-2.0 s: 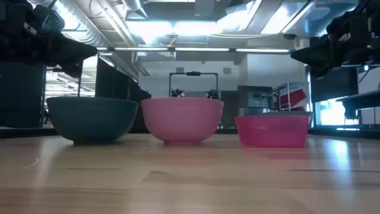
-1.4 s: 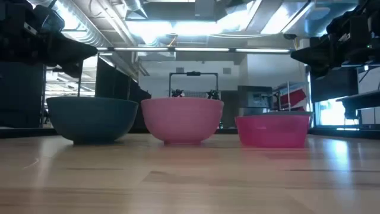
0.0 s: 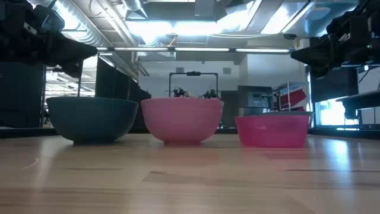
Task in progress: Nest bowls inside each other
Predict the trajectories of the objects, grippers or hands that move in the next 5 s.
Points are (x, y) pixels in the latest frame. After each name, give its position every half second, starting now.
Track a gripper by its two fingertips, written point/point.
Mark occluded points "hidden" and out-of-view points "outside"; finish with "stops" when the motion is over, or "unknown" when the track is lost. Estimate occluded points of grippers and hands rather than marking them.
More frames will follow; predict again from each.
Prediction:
robot's left gripper: (97, 51)/(97, 51) (97, 51)/(97, 51) (97, 51)/(97, 51) (97, 51)/(97, 51) (97, 51)/(97, 51) (97, 51)/(97, 51) (97, 51)/(97, 51) (97, 51)/(97, 51) (97, 50)/(97, 50) (99, 41)/(99, 41) (105, 27)/(105, 27)
robot's right gripper: (292, 56)/(292, 56) (292, 56)/(292, 56) (292, 56)/(292, 56) (292, 56)/(292, 56) (292, 55)/(292, 56) (292, 56)/(292, 56) (292, 56)/(292, 56) (292, 56)/(292, 56) (291, 57)/(291, 57) (291, 48)/(291, 48) (262, 2)/(262, 2)

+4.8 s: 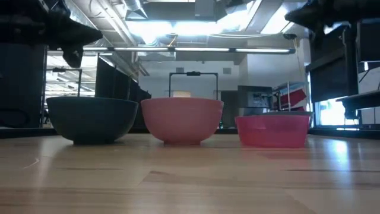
grey bowl: (288, 124) (288, 124) (288, 124) (288, 124) (288, 124) (288, 124) (288, 124) (278, 120) (254, 108) (214, 76) (183, 54)
robot's left gripper: (102, 33)/(102, 33) (105, 13)/(105, 13) (105, 12)/(105, 12) (105, 17)/(105, 17) (105, 18)/(105, 18) (105, 18)/(105, 18) (105, 20)/(105, 20) (105, 20)/(105, 20) (106, 27)/(106, 27) (106, 31)/(106, 31) (106, 32)/(106, 32)
robot's right gripper: (279, 16)/(279, 16) outside (254, 33)/(257, 36) (265, 64)/(272, 65) (274, 91)/(281, 92) (275, 111)/(281, 110) (277, 118)/(280, 117) (277, 118)/(277, 118) (252, 98)/(252, 98) (213, 30)/(213, 30) (179, 38)/(179, 38)

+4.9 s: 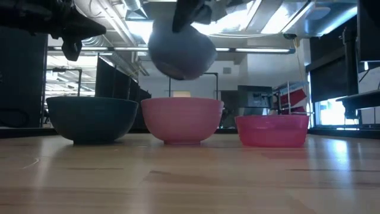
dark teal bowl: (93, 119) (93, 119) (93, 119) (93, 119) (93, 119) (93, 119) (93, 119) (94, 119) (104, 117) (118, 105) (138, 72)
pink bowl: (182, 121) (183, 120) (185, 120) (189, 120) (190, 120) (190, 120) (190, 120) (190, 120) (191, 120) (196, 120) (202, 120)
grey bowl: (182, 51) (185, 70) (187, 89) (190, 98) (190, 105) (190, 106) (190, 106) (190, 106) (191, 106) (196, 106) (202, 106)
robot's right gripper: (181, 32)/(181, 33) (174, 55)/(174, 55) (179, 79)/(179, 80) (181, 89)/(181, 90) (168, 73)/(172, 79) (118, 11)/(125, 27) (112, 66)/(113, 71) (111, 101)/(111, 102) (116, 112)/(116, 111) (109, 89)/(109, 89) (141, 64)/(141, 64)

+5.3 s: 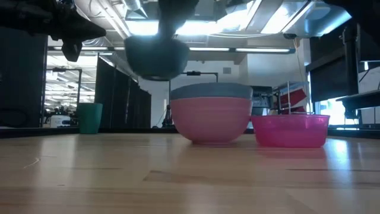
dark teal bowl: (157, 58) (185, 43) (211, 46) (209, 68) (207, 89) (206, 91) (204, 94) stops
translucent magenta bowl: (290, 131) (290, 131) (290, 131) (290, 131) (290, 131) (290, 131) (290, 131) (290, 131) (290, 131) (290, 131) (287, 116)
robot's right gripper: (157, 47)/(157, 47) (187, 28)/(187, 28) (208, 27)/(208, 27) (205, 51)/(205, 51) (204, 78)/(204, 78) (206, 87)/(206, 88) (208, 80)/(206, 86) (250, 62)/(247, 66) (293, 105)/(290, 107) (290, 117)/(289, 119) (288, 129)/(287, 129)

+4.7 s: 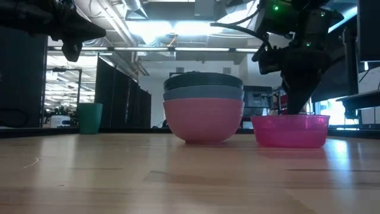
translucent magenta bowl: (290, 131) (284, 107) (278, 83) (261, 58) (215, 59) hidden hidden hidden hidden hidden hidden
robot's right gripper: (290, 121)/(288, 122) (288, 131)/(288, 131) (280, 110)/(280, 110) (258, 59)/(258, 59) (212, 64)/(212, 64) (205, 95)/(205, 95) (201, 95)/(202, 96) (196, 84)/(198, 88) (205, 96)/(207, 99) (204, 92)/(206, 97) (214, 84)/(215, 89)

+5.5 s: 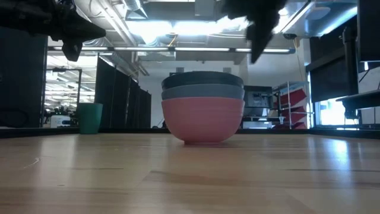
large pale pink notched bowl: hidden hidden hidden hidden hidden hidden hidden (363, 102) (328, 109) (304, 112) (296, 114)
robot's right gripper: (254, 55)/(252, 63) outside/(349, 41) outside outside outside outside outside (326, 110)/(325, 110) (299, 112)/(298, 113) (285, 113)/(284, 114) (285, 114)/(283, 115)

